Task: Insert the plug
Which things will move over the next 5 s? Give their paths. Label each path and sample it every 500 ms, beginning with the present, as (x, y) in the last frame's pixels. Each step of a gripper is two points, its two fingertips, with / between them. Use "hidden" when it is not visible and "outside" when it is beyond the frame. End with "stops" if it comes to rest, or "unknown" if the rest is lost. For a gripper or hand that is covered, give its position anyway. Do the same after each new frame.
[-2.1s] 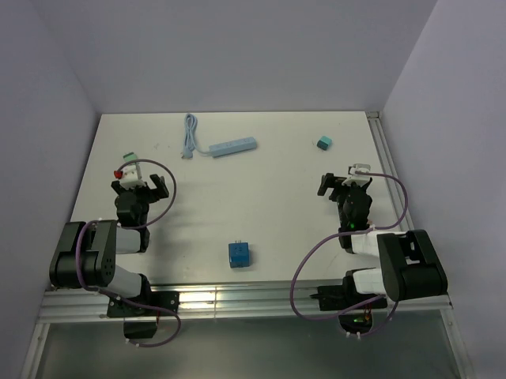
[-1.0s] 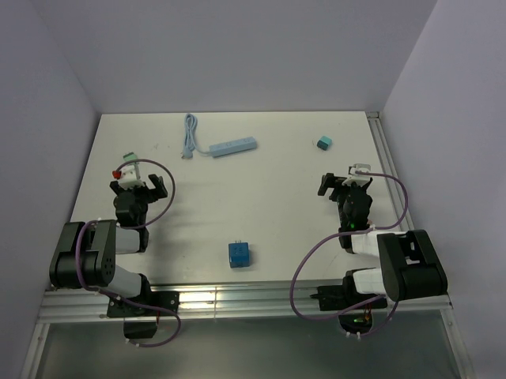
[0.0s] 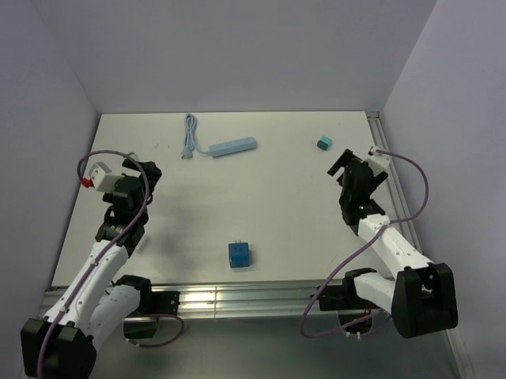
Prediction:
pink plug adapter: hidden hidden (363, 223) (363, 223) (363, 223) (363, 223) (358, 222) (328, 208) (292, 198) (274, 202) (264, 204)
robot's left gripper: (137, 185)/(151, 163) (173, 184)/(189, 168) (196, 197)/(212, 183) (214, 199)/(232, 187) (217, 203)/(235, 192) (217, 203)/(235, 192) (215, 202)/(234, 191) (225, 207)/(240, 201) (244, 222)/(256, 221) (252, 217)/(266, 218) (249, 207)/(263, 207)
robot's right gripper: (341, 162)/(364, 177) (344, 184)/(364, 200) (368, 202)/(382, 223) (376, 195)/(391, 215) (365, 208)/(380, 227) (356, 215)/(370, 229) (352, 216)/(363, 227) (319, 203)/(332, 210) (286, 197)/(297, 202) (271, 200)/(279, 207) (258, 203)/(266, 211)

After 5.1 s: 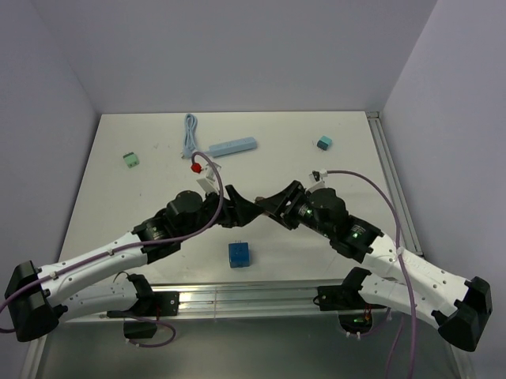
pink plug adapter: (263, 205) (259, 205) (255, 207) (255, 211) (262, 219) (266, 223) (262, 219) (254, 213) (252, 229) (246, 238) (241, 245)
robot's left gripper: (249, 208)/(263, 208) (249, 212)/(262, 213) (252, 214)/(256, 214) (251, 217)/(256, 217) (258, 225)/(260, 227) (262, 229)/(262, 231) (259, 223)/(259, 226) (211, 216)/(222, 216) (197, 214)/(213, 213) (180, 215)/(200, 211) (175, 215)/(194, 210)
robot's right gripper: (258, 203)/(265, 211) (255, 203)/(262, 211) (250, 207)/(258, 214) (252, 206)/(266, 215) (269, 223)/(276, 218) (266, 231)/(267, 225) (263, 224)/(264, 221) (256, 215)/(262, 214) (251, 233)/(259, 232) (243, 240)/(251, 239) (237, 244)/(246, 244)

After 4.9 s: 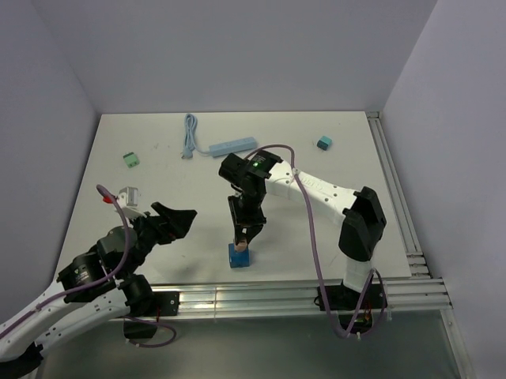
robot's right gripper: (238, 243)/(246, 243) (238, 247)/(246, 247) (241, 245)/(249, 245) (241, 246)/(249, 245) (241, 246)/(249, 245) (239, 245)/(247, 245) (239, 247)/(247, 246) (238, 253)/(247, 252) (237, 256)/(245, 255) (233, 249)/(250, 246) (240, 229)/(262, 226)

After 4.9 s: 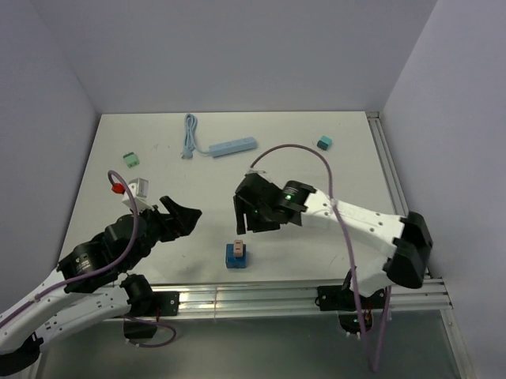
teal plug adapter: (324, 143) (324, 143) hidden hidden (324, 143) (324, 143) (324, 144) (325, 148) (323, 152) (293, 162) (257, 185)
robot's left gripper: (179, 215)/(200, 210) (183, 211)/(205, 206) (189, 217)/(209, 213) (199, 215)/(218, 214) (205, 213)/(225, 214) (205, 213)/(226, 214) (206, 213)/(226, 214) (206, 213)/(226, 215) (206, 214)/(225, 215) (199, 215)/(219, 213) (208, 218)/(226, 218)
robot's right gripper: (238, 231)/(260, 229) (256, 190)/(277, 192) (284, 127)/(303, 136) (304, 126)/(321, 134) (317, 136)/(332, 145) (318, 137)/(331, 146) (319, 138)/(329, 146) (320, 143)/(329, 150) (320, 151)/(328, 157) (284, 160)/(292, 169) (252, 186)/(258, 192)

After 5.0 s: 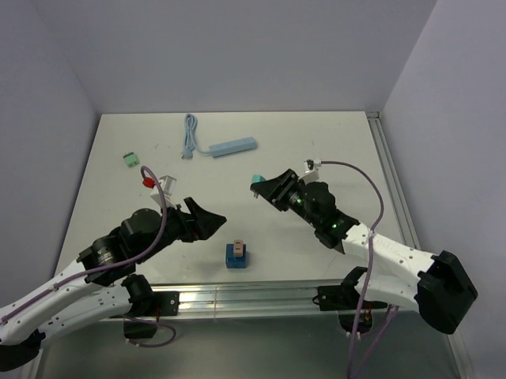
teal plug adapter: (258, 184) (238, 204) (240, 201) (246, 203) (243, 200) (238, 201) (234, 200) (227, 195) (234, 207) (242, 222) (250, 243)
robot's left gripper: (207, 218)/(225, 217) (221, 210)/(236, 212) (223, 205)/(237, 208) (231, 208)/(243, 211) (237, 207)/(249, 212) (236, 207)/(243, 210) (232, 206)/(239, 209) (225, 200)/(231, 202) (222, 201)/(227, 204) (240, 229)/(244, 233) (247, 248)/(248, 253)
robot's right gripper: (254, 184)/(260, 189) (235, 204)/(238, 212) (235, 200)/(239, 211) (240, 202)/(244, 212) (237, 200)/(241, 210) (233, 201)/(237, 211) (228, 201)/(233, 211) (226, 203)/(234, 217) (243, 208)/(254, 214) (261, 227)/(278, 224) (259, 258)/(262, 252)

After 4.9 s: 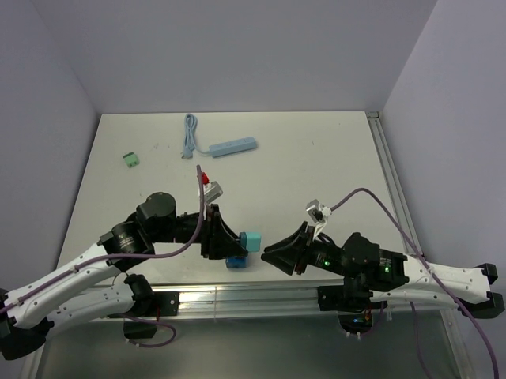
teal plug adapter: (250, 242) (251, 249) (251, 250) (251, 251) (251, 254) (257, 239) (281, 226) (290, 225) stops
robot's left gripper: (246, 246)/(248, 251) (248, 255)/(249, 260) (248, 257)/(248, 262) (250, 257)/(249, 262) (249, 261)/(248, 267) (241, 247)/(248, 262) (219, 225)/(241, 235) (216, 224)/(242, 229) (217, 224)/(242, 227) (231, 217)/(245, 242) (232, 226)/(236, 258)
robot's right gripper: (260, 255)/(263, 249) (257, 261)/(259, 247) (256, 260)/(258, 247) (252, 261)/(253, 250) (246, 261)/(247, 255) (249, 245)/(253, 241) (278, 224)/(284, 224) (285, 226)/(290, 227) stops

